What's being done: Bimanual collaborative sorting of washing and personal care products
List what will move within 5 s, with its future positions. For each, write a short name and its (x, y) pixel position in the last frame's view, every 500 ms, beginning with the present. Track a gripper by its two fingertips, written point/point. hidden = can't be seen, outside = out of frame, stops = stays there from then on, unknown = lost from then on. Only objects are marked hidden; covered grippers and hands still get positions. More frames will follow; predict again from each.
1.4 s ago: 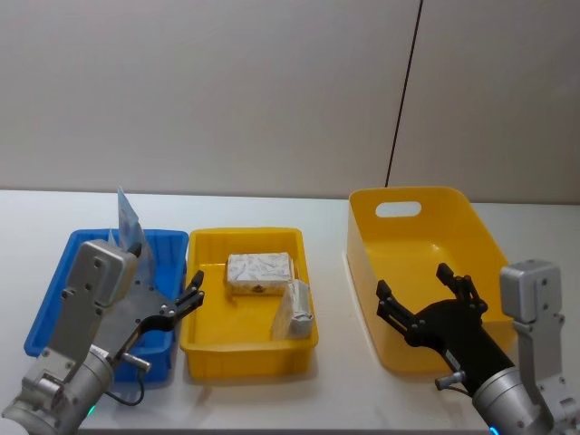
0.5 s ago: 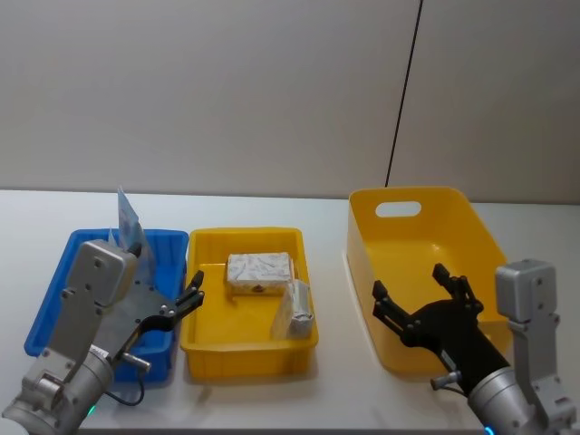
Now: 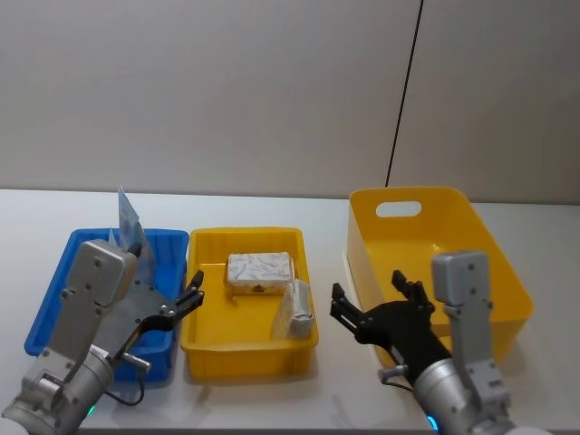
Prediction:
white wrapped soap bar: (293, 313) (293, 313) (293, 313) (293, 313) (293, 313) (287, 311) (286, 301) (285, 291) (315, 247) (349, 210) (402, 205)
robot's right gripper: (335, 287)/(393, 273) (306, 291)/(363, 282) (277, 294)/(332, 286) (264, 302)/(318, 295) (259, 306)/(312, 300) (262, 307)/(299, 304) (275, 307)/(294, 306) (276, 288)/(295, 286) (288, 244)/(308, 242) (348, 205)/(369, 204) (398, 204)/(419, 203)

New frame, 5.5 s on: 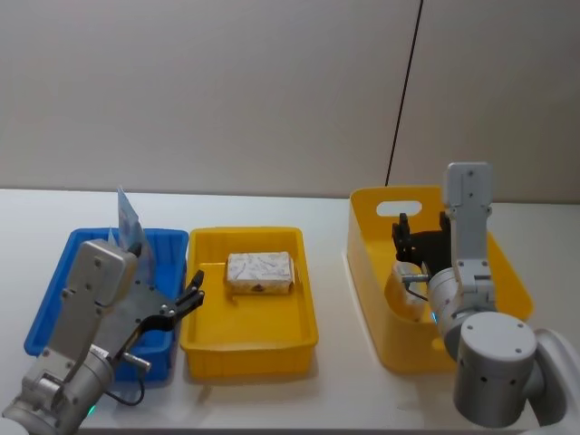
white wrapped soap bar: (408, 289) (390, 298) stops
light blue cleanser tube: (121, 291) (121, 291) (121, 291) (121, 291) (121, 291) (121, 291) (118, 291) (117, 285) (116, 275) (128, 233) (176, 200)
robot's left gripper: (140, 247)/(199, 276) (140, 247)/(199, 276) (134, 247)/(192, 276) (107, 255)/(166, 280) (90, 260)/(148, 281) (86, 268)/(143, 283) (95, 277)/(137, 286) (107, 281)/(127, 285) (111, 262)/(128, 266) (125, 218)/(142, 224) (179, 187)/(195, 195)
robot's right gripper: (405, 216)/(438, 214) (389, 215)/(448, 209) (376, 207)/(435, 200) (373, 204)/(432, 197) stops

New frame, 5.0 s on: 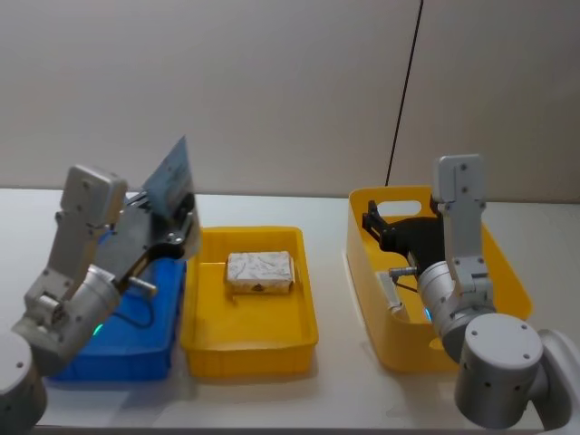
light blue cleanser tube: (176, 200) (215, 191) (255, 181) (261, 181) (263, 181) (264, 180) (264, 180) (264, 180) (264, 184) (266, 182) (285, 165)
robot's left gripper: (179, 187)/(195, 195) (235, 174)/(251, 184) (254, 171)/(269, 181) (260, 169)/(276, 180) (262, 170)/(277, 180) (263, 169)/(278, 180) (263, 169)/(278, 180) (263, 169)/(278, 180) (262, 168)/(279, 180) (251, 159)/(292, 188) (245, 156)/(297, 193)
robot's right gripper: (371, 203)/(431, 196) (371, 203)/(431, 196) (363, 207)/(422, 197) (335, 218)/(391, 199) (294, 235)/(346, 202) (269, 243)/(315, 202) (260, 237)/(304, 195) (241, 234)/(282, 191) (241, 221)/(267, 194) (241, 214)/(264, 191) (267, 191)/(282, 181)

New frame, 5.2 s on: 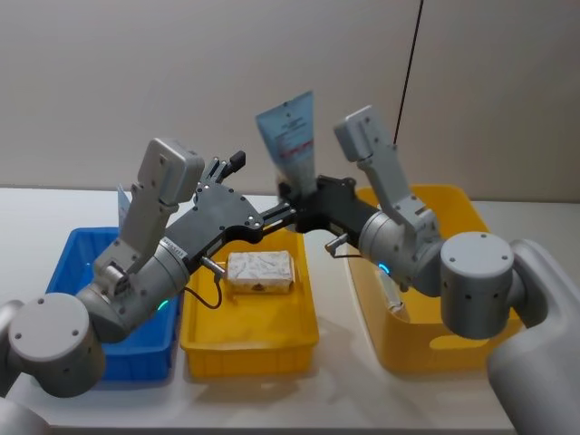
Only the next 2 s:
light blue cleanser tube: (293, 159) (339, 160) (388, 171) (415, 232) (431, 269)
robot's right gripper: (286, 184)/(297, 177) (331, 179)/(340, 176) (382, 190)/(391, 188) (421, 219)/(445, 218) (426, 238)/(475, 237)

